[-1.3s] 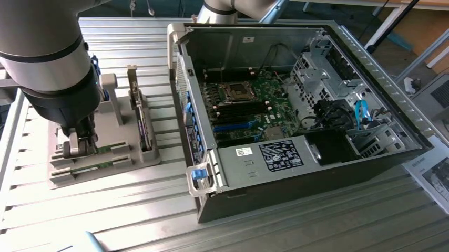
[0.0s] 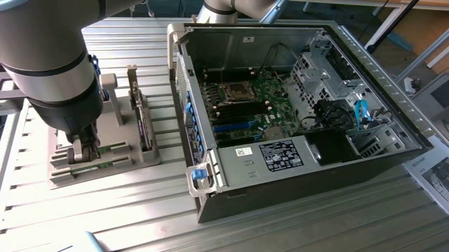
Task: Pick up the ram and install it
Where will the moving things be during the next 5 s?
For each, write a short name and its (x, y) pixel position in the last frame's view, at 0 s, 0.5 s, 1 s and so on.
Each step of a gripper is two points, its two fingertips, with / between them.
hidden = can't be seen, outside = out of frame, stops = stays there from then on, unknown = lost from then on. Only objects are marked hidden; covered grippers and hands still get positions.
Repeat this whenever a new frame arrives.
gripper: (77, 154)/(73, 163) (79, 156)/(74, 165) (80, 159)/(76, 168) (82, 162)/(78, 171) (83, 164)/(79, 173) (84, 166)/(80, 175) stops

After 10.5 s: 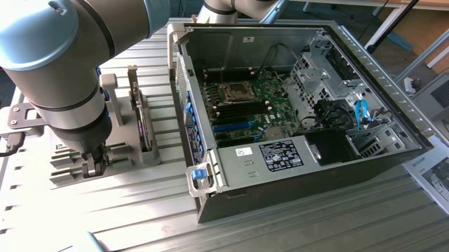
green RAM stick: (91, 169) (91, 169) (91, 168) (91, 167) (89, 164) (87, 162) (84, 158) (81, 154) (79, 150) (75, 147) (72, 143)
gripper: (87, 173)/(86, 174) (87, 173)/(86, 174) (86, 173)/(86, 174) (86, 172)/(85, 173) (84, 170)/(84, 171) (82, 166)/(82, 167) (79, 161)/(79, 162) (77, 157)/(76, 158) (74, 152)/(73, 153) (71, 148)/(71, 149) (68, 144)/(68, 145)

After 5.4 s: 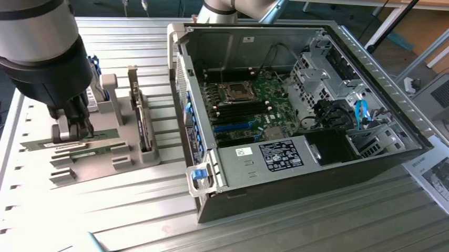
green RAM stick: (69, 140) (66, 136) (61, 129) (54, 120) (51, 117) (51, 115) (58, 115) (68, 113) (78, 113) (89, 112) (101, 111)
gripper: (66, 139)/(65, 140) (62, 133)/(61, 134) (58, 126)/(58, 127) (53, 117)/(52, 118) (49, 111)/(49, 112) (49, 110)/(48, 111) (54, 110)/(53, 112) (63, 111)/(62, 112) (72, 112)/(71, 113) (81, 112)/(81, 113) (91, 113)/(90, 114)

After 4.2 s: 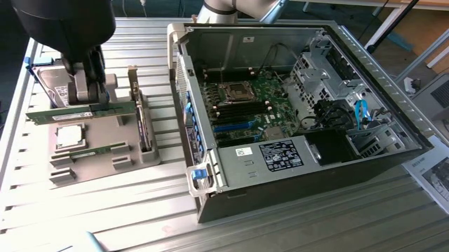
green RAM stick: (81, 113) (93, 112) (106, 110) (118, 109) (130, 108) (142, 106) (154, 105) (160, 105) (163, 104) stops
gripper: (75, 112)/(74, 113) (86, 112)/(85, 113) (94, 113)/(94, 114) (104, 113)/(104, 114) (115, 114)/(115, 115) (125, 114)/(125, 115) (137, 114)/(137, 115) (146, 115)/(146, 116) (146, 115)/(146, 116) (149, 115)/(149, 116) (150, 115)/(150, 116)

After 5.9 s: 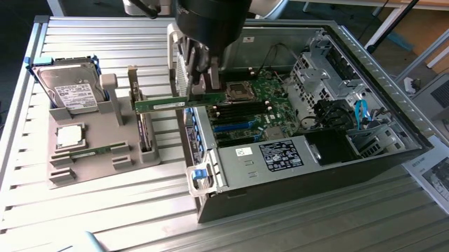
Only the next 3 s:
green RAM stick: (180, 102) (196, 100) (212, 99) (228, 97) (242, 96) (257, 94) (270, 92)
gripper: (160, 115)/(160, 116) (176, 115)/(176, 116) (192, 116)/(192, 117) (209, 116)/(209, 117) (227, 117)/(227, 118) (240, 117)/(240, 118) (261, 118)/(261, 119)

